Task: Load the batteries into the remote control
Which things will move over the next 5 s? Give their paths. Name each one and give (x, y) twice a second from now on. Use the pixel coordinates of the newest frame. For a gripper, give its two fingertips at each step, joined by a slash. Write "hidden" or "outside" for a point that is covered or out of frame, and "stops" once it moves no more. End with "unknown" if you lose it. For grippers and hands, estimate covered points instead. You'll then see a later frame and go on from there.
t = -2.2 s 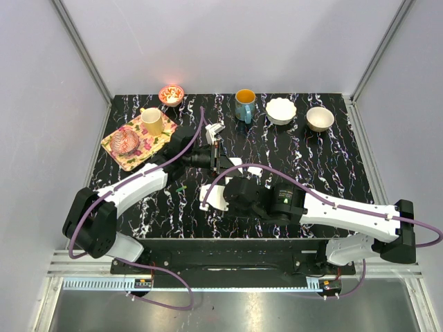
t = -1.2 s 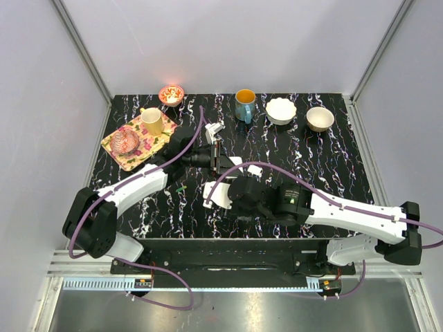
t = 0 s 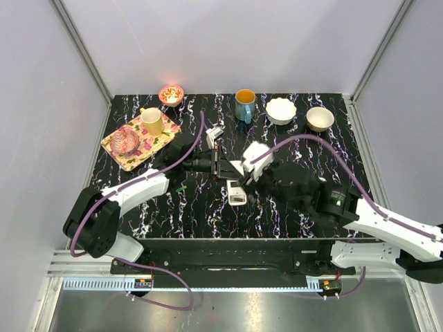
white remote control: (236, 183) (235, 172) (232, 166) stops
dark battery: (237, 200) (238, 189) hidden hidden hidden hidden hidden hidden hidden hidden hidden
left gripper: (243, 176)/(239, 179) (240, 165)/(237, 169) (237, 159)/(234, 163) stops
right gripper: (239, 185)/(248, 196) (237, 173)/(244, 187) (231, 178)/(236, 185) (230, 178)/(235, 185) (230, 179)/(235, 186) (230, 179)/(235, 186) stops

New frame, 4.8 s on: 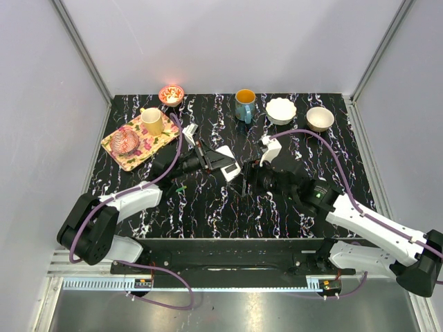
white remote control: (230, 167) (230, 168) (230, 168) (230, 168) (230, 167) (229, 167) (229, 166) (228, 165) (228, 165) (228, 169) (201, 171)
dark battery: hidden hidden hidden hidden hidden hidden hidden hidden hidden (235, 185) (211, 184)
left gripper: (235, 160)/(233, 164) (235, 161)/(233, 165) (235, 161)/(233, 165) (235, 161)/(233, 165) (235, 160)/(232, 164) (234, 160)/(231, 164) (234, 160)/(231, 163) (233, 158)/(230, 162) (233, 158)/(230, 162) (234, 162)/(231, 165) (205, 164)/(203, 167)
right gripper: (229, 183)/(235, 187) (229, 183)/(235, 187) (230, 184)/(235, 188) (232, 183)/(236, 187) (232, 183)/(236, 187) (231, 182)/(236, 186) (231, 182)/(235, 186) (230, 180)/(234, 185) (231, 179)/(235, 183) (231, 173)/(236, 179) (247, 168)/(249, 178)

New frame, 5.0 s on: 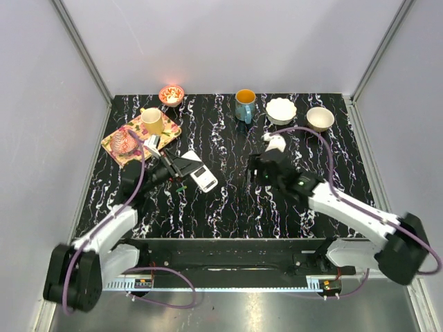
white remote control: (199, 172) (191, 173) (186, 155) (183, 146) (183, 145) (183, 145) (183, 145) (183, 145) (186, 150) (192, 170) (194, 176)
dark battery: (209, 184) (202, 187) (199, 167) (198, 159) (198, 157) (198, 157) (197, 157) (197, 157) (199, 162) (203, 183) (204, 191)
left gripper: (203, 164)/(201, 167) (195, 165)/(193, 169) (188, 146)/(186, 151) (186, 136)/(184, 141) (186, 136)/(184, 141) (185, 136)/(184, 140) (185, 136)/(183, 141) (185, 136)/(183, 141) (188, 141)/(187, 146) (196, 162)/(194, 166) (199, 169)/(196, 173)
right gripper: (248, 168)/(250, 178) (209, 173)/(212, 187) (180, 182)/(187, 198) (173, 183)/(180, 198) (171, 185)/(178, 199) (171, 187)/(176, 199) (174, 192)/(178, 200) (181, 196)/(186, 201) (215, 196)/(220, 201) (233, 185)/(239, 188) (231, 176)/(237, 179)

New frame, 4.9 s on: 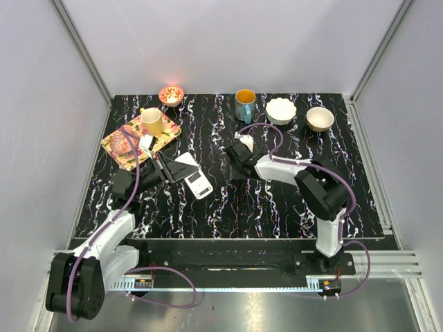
white remote control: (194, 176) (194, 178) (196, 183) (195, 187) (195, 190) stops
dark battery: (204, 191) (204, 194) (205, 199) (204, 203) (204, 206) stops
left gripper: (199, 168)/(196, 172) (199, 171)/(196, 175) (200, 177)/(198, 181) (200, 181)/(197, 185) (200, 183)/(197, 187) stops
right gripper: (231, 176)/(237, 179) (228, 176)/(235, 179) (229, 173)/(235, 177) (229, 175)/(235, 181) (230, 178)/(237, 183) (235, 179)/(241, 182) (245, 172)/(250, 176) (246, 180)/(252, 183) (244, 183)/(251, 186) (245, 185)/(252, 188) (235, 174)/(242, 176)

